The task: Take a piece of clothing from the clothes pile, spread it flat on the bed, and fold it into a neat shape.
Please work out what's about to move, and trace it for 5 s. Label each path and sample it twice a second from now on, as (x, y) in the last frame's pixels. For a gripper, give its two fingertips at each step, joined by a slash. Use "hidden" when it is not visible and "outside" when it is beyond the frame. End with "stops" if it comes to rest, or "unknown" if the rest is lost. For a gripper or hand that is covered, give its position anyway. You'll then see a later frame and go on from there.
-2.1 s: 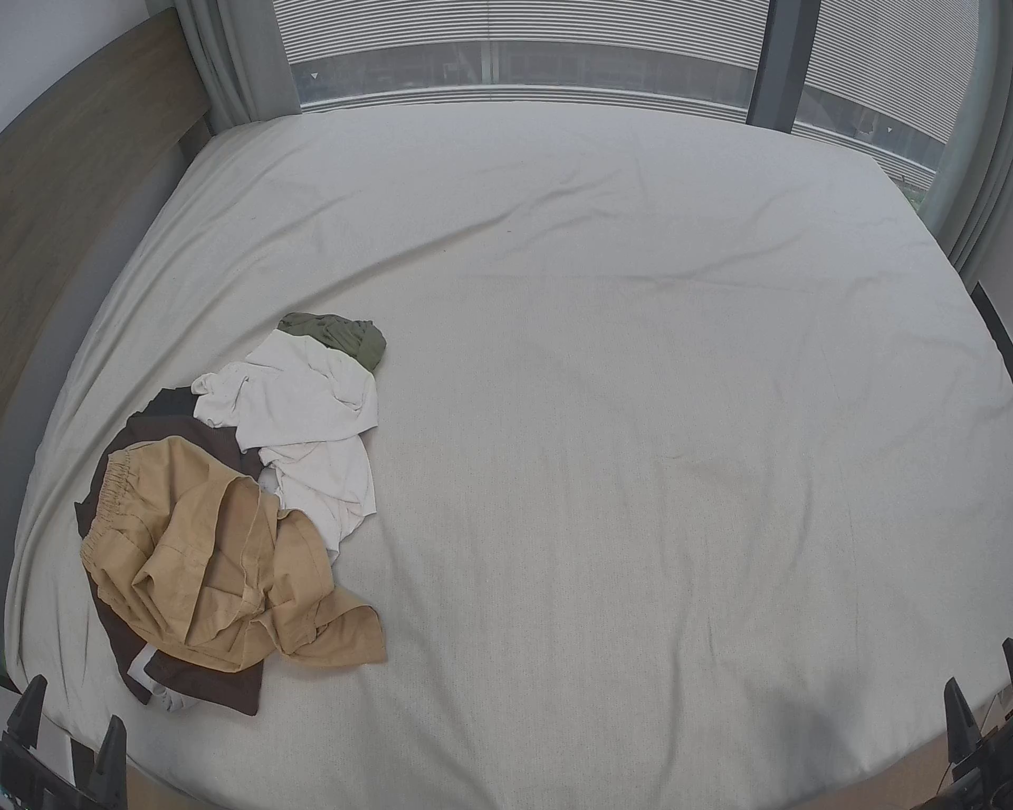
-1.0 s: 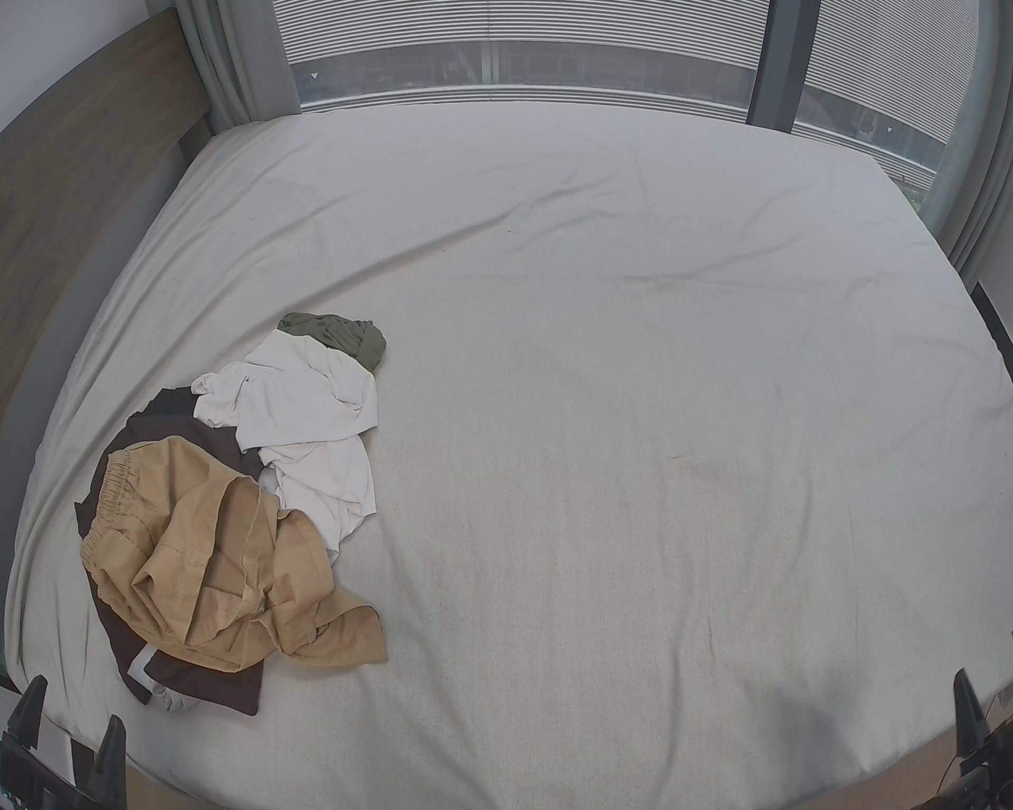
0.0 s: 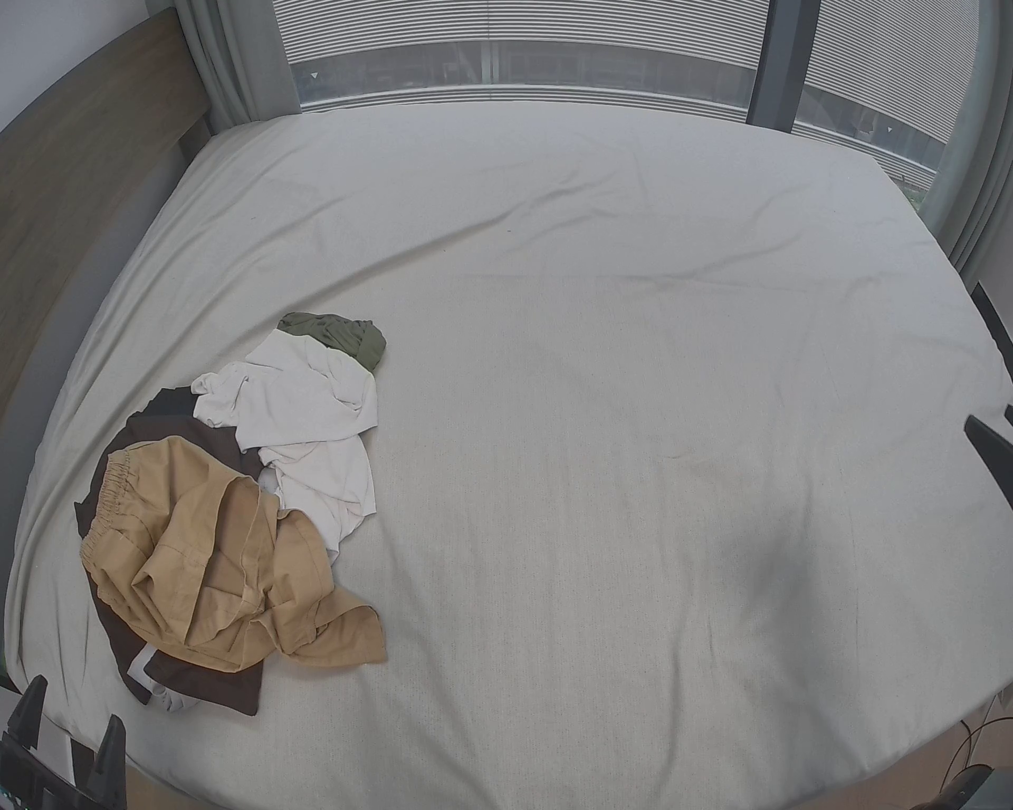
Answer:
robot's right gripper: (966, 403)/(1004, 396) (824, 353)/(873, 359) (681, 368)/(746, 375) (557, 455)/(639, 443) (466, 531)/(554, 509) (401, 580)/(487, 559) (360, 608)/(444, 594) (338, 635)/(418, 621) (322, 646)/(401, 637) (308, 643)/(384, 638) (346, 634)/(358, 633)

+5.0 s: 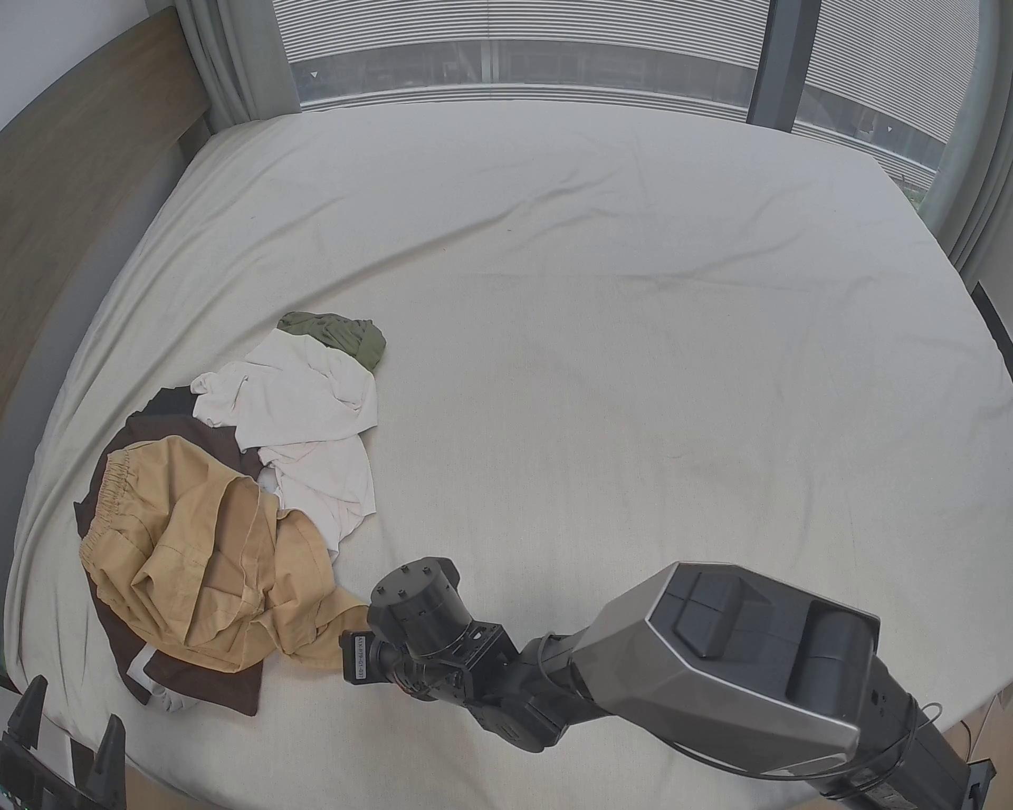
tan drawstring shorts: (215, 566) (236, 567) (257, 567) (279, 568) (332, 570) (380, 573) (413, 577) (449, 582) (483, 589) (501, 598) (520, 608)
robot's right gripper: (346, 634)/(358, 633) (373, 628)/(377, 628) (434, 617)/(438, 617) (483, 607)/(487, 607) (546, 604)/(550, 604) (596, 592)/(600, 592) (640, 584)/(643, 585) (679, 591)/(682, 592) (712, 608)/(715, 609) (742, 632)/(745, 632) (754, 646)/(757, 646)

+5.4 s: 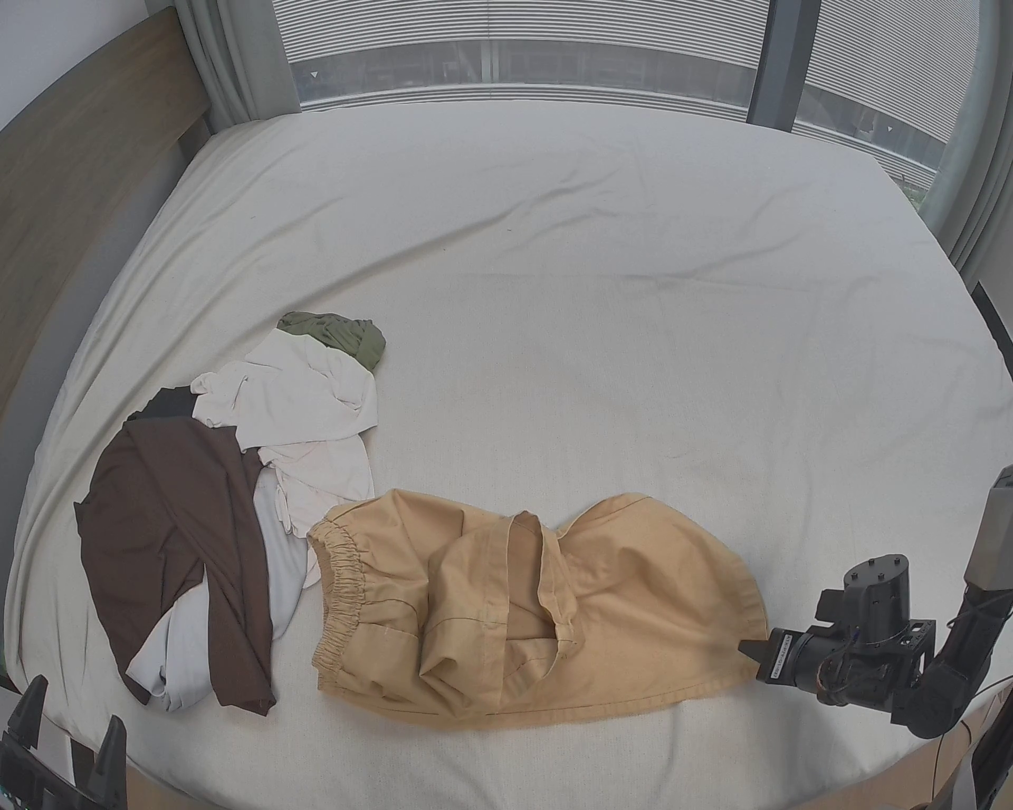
robot's left gripper: (45, 677)/(116, 718) (49, 678)/(122, 724) (49, 677)/(125, 727) (28, 657)/(100, 710) outside (161, 406)/(199, 440) (218, 500)/(262, 515) (257, 556)/(305, 566) (279, 576)/(328, 580) (300, 582)/(350, 584) (314, 591)/(364, 592)
robot's right gripper: (738, 635)/(764, 639) (733, 555)/(788, 560) (660, 481)/(707, 465) (644, 495)/(689, 470) (638, 509)/(685, 482) (641, 522)/(689, 495) (629, 525)/(678, 499) (614, 532)/(665, 507) stops

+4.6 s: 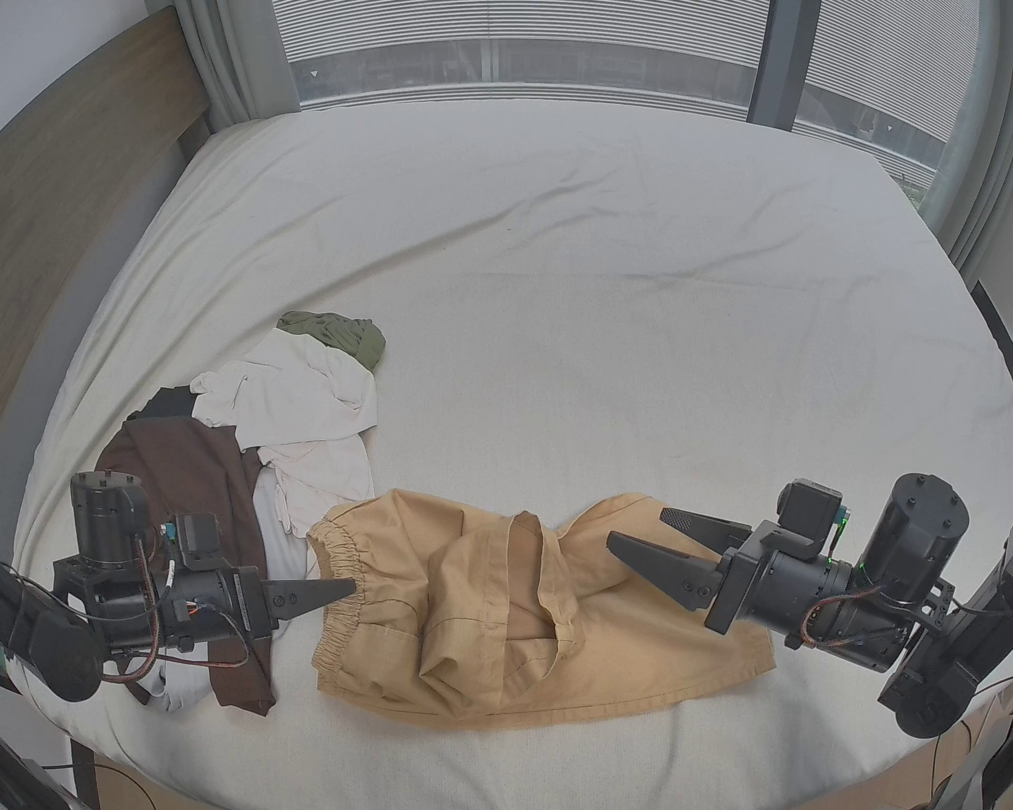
robot's left gripper: (302, 583)/(352, 584) (316, 592)/(366, 593) (344, 587)/(393, 588) (363, 599)/(410, 600) (370, 601)/(401, 601) (382, 583)/(385, 583) (375, 588)/(390, 590) (364, 609)/(407, 615) (382, 612)/(385, 613) (379, 596)/(381, 596) (379, 599)/(382, 600)
robot's right gripper: (614, 534)/(666, 510) (614, 534)/(667, 510) (617, 530)/(670, 507) (622, 524)/(674, 503) (621, 525)/(673, 503) (617, 531)/(669, 509) (612, 536)/(666, 514) (611, 537)/(665, 515) (600, 549)/(654, 523) (521, 616)/(583, 582) (490, 629)/(553, 599)

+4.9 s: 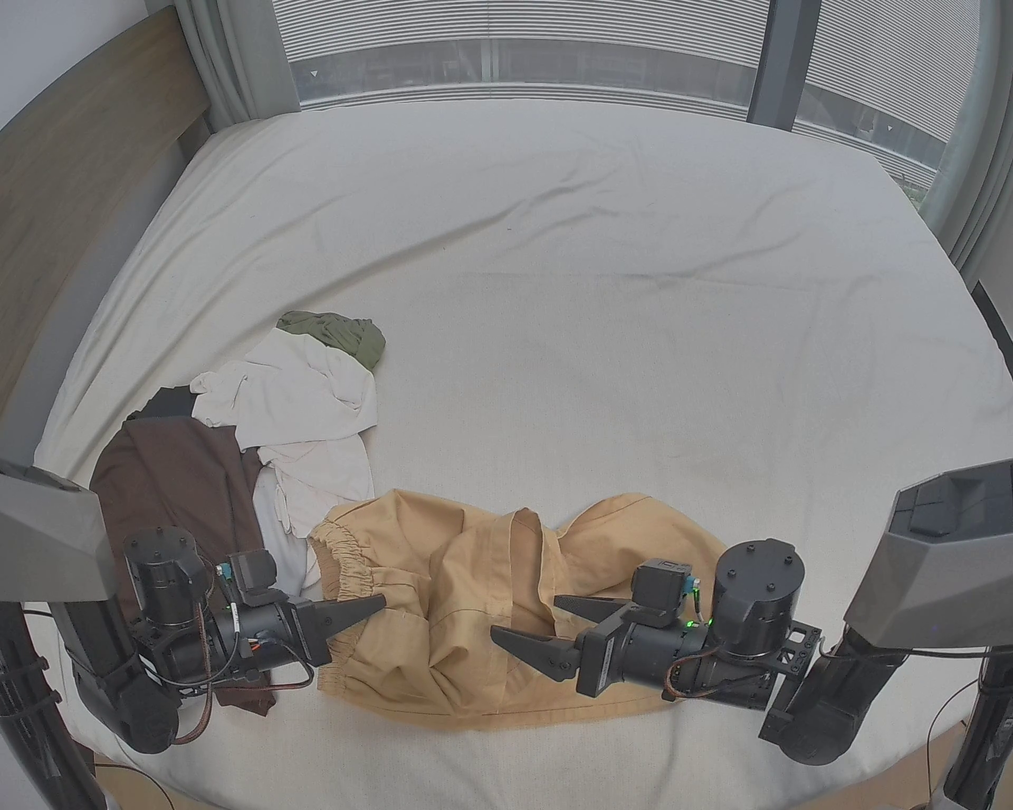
robot's left gripper: (379, 599)/(382, 599) (378, 594)/(381, 595) (377, 594)/(380, 595) (377, 596)/(380, 596) (377, 595)/(380, 596) (379, 596)/(382, 597) (379, 594)/(381, 595) (378, 593)/(381, 593) (378, 573)/(381, 573) (381, 550)/(384, 551) (382, 539)/(385, 540)
robot's right gripper: (493, 628)/(556, 598) (472, 644)/(535, 613) (455, 636)/(518, 608) (432, 620)/(490, 601) (423, 617)/(481, 600) (409, 603)/(469, 591) (406, 600)/(465, 590) (439, 593)/(443, 592) (462, 579)/(465, 578) (517, 535)/(520, 534) (571, 533)/(573, 532)

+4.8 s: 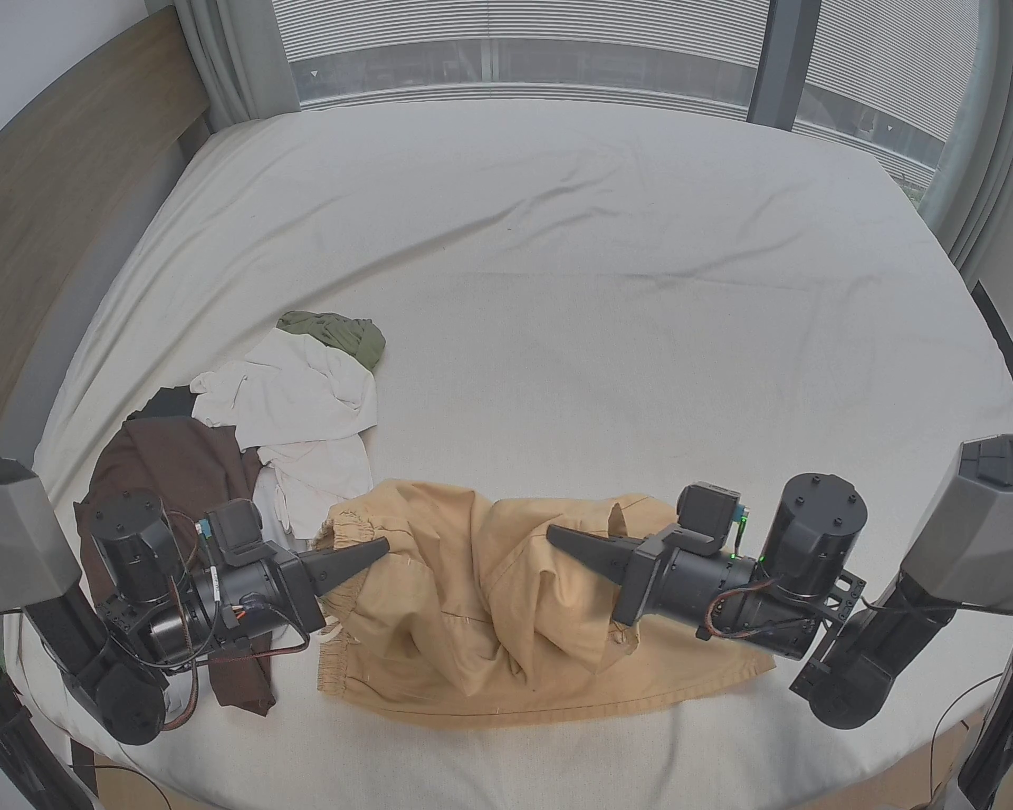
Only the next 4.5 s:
tan drawstring shorts: (535, 606) (537, 604) (537, 601) (537, 598) (535, 592) (535, 581) (535, 570) (535, 557) (535, 546) (536, 540)
robot's left gripper: (381, 541)/(384, 542) (381, 535)/(384, 536) (373, 521)/(376, 522) (369, 507)/(371, 508) (350, 483)/(352, 483) (328, 452)/(330, 452) (316, 440)/(318, 440) (296, 431)/(298, 430) (285, 421)/(287, 420) (280, 416)/(282, 416)
robot's right gripper: (555, 529)/(557, 528) (597, 511)/(599, 510) (621, 488)/(623, 487) (631, 479)/(633, 478) (650, 459)/(652, 458) (681, 425)/(682, 425) (710, 397)/(711, 397) (731, 377)/(732, 377) (749, 358)/(749, 359) (758, 348)/(759, 348)

